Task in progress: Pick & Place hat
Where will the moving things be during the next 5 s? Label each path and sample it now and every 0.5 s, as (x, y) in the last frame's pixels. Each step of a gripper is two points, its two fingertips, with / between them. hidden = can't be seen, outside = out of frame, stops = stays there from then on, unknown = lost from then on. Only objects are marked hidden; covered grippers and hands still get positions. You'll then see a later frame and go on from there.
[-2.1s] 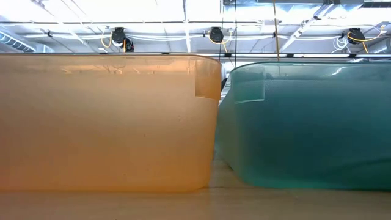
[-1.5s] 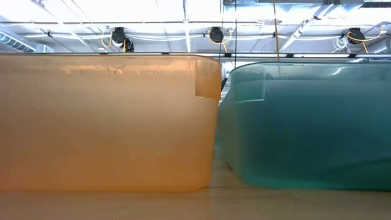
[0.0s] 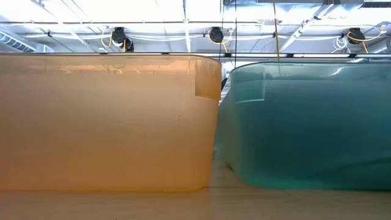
black cap: hidden hidden hidden hidden hidden (218, 1) (222, 1) (222, 1) (185, 1) (263, 1) (286, 2)

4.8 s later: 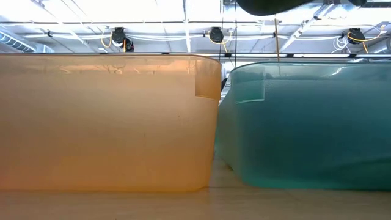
black cap: (281, 1) (293, 3) (281, 18) (288, 40) (285, 75) (293, 101) (299, 113) (299, 107) stops
robot's right gripper: outside outside outside outside (272, 18)/(272, 18) (280, 84)/(280, 84) (278, 105)/(278, 106) (278, 57)/(272, 78) outside/(260, 27) outside outside/(258, 0)

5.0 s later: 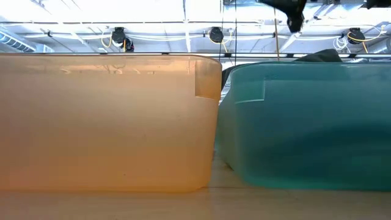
black cap: hidden hidden hidden hidden hidden hidden hidden hidden (232, 32) (233, 0) hidden
robot's right gripper: outside/(258, 0) (261, 27)/(266, 46) (267, 65)/(277, 77) (268, 103)/(281, 111) (267, 119)/(279, 126) (264, 122)/(273, 134) (267, 124)/(267, 125) (263, 99)/(263, 99) (271, 44)/(271, 44) outside outside

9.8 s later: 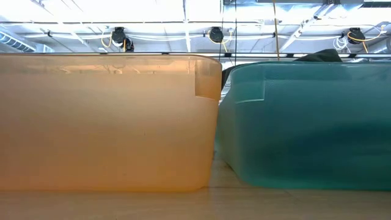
black cap: hidden hidden hidden hidden hidden hidden hidden hidden (285, 5) (303, 18) (301, 38)

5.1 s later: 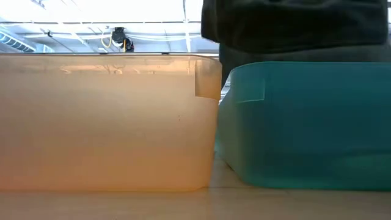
black cap: (299, 43) (296, 77) (294, 96) stops
robot's left gripper: outside outside outside outside outside outside outside outside (102, 41)/(109, 37) (83, 71)/(92, 76) (72, 104)/(78, 112)
robot's right gripper: outside (269, 88)/(269, 88) (279, 95)/(276, 98) (263, 66)/(258, 77) outside outside outside outside outside outside outside

